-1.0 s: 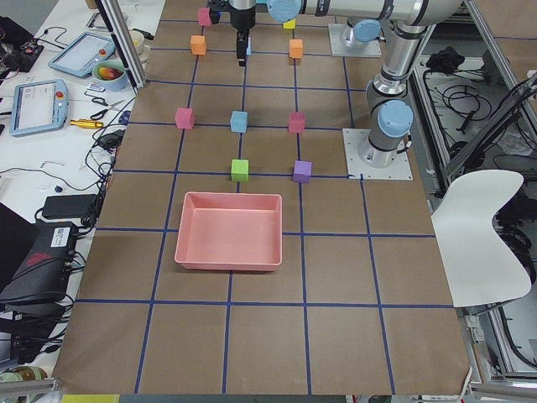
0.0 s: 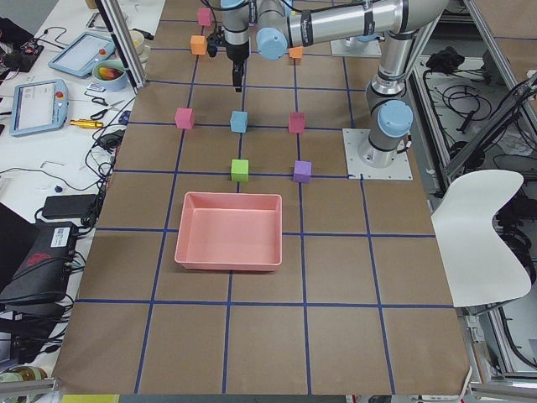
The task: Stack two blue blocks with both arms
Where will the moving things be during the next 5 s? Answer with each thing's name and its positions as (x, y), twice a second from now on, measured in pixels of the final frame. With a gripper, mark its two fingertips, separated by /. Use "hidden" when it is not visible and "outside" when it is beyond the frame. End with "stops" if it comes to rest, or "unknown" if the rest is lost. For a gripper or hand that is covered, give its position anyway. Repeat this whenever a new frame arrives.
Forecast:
light blue block: (239, 122) (239, 122) (239, 122) (239, 122) (239, 122) (239, 122) (239, 122) (237, 120) (234, 117) (230, 113) (225, 107)
light blue block: hidden hidden (244, 46) (244, 46) (244, 46) (241, 46) (230, 45) hidden hidden hidden (229, 82)
left gripper: (238, 92)/(238, 84) (237, 104)/(237, 96) (236, 115)/(237, 107) (236, 119)/(237, 111) (236, 123)/(237, 115) (237, 126)/(238, 118) (237, 127)/(238, 119) (235, 125)/(236, 117) (232, 122)/(233, 114) (228, 117)/(229, 109) (223, 111)/(224, 103)
right gripper: outside outside (240, 26)/(240, 20) (241, 34)/(241, 29) (242, 43)/(243, 37) (239, 49)/(240, 43) (229, 48)/(230, 42) (226, 58)/(227, 52) (226, 72)/(227, 65) (227, 80)/(228, 73) (227, 81)/(228, 74)

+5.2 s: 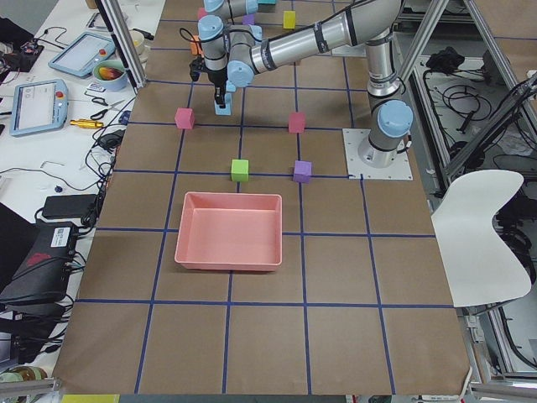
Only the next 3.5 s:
light blue block: (223, 104) (220, 89) (223, 81) (227, 74) (229, 70) stops
left gripper: (222, 108)/(222, 101) (218, 93)/(219, 85) (222, 85)/(223, 78) (226, 78)/(227, 71) (226, 74)/(227, 67) (222, 73)/(223, 66) (218, 72)/(219, 65) (238, 55)/(238, 48)
right gripper: (227, 81)/(228, 74) (225, 62)/(226, 55) (229, 50)/(229, 44) (233, 38)/(233, 32) (235, 32)/(236, 26) outside outside outside

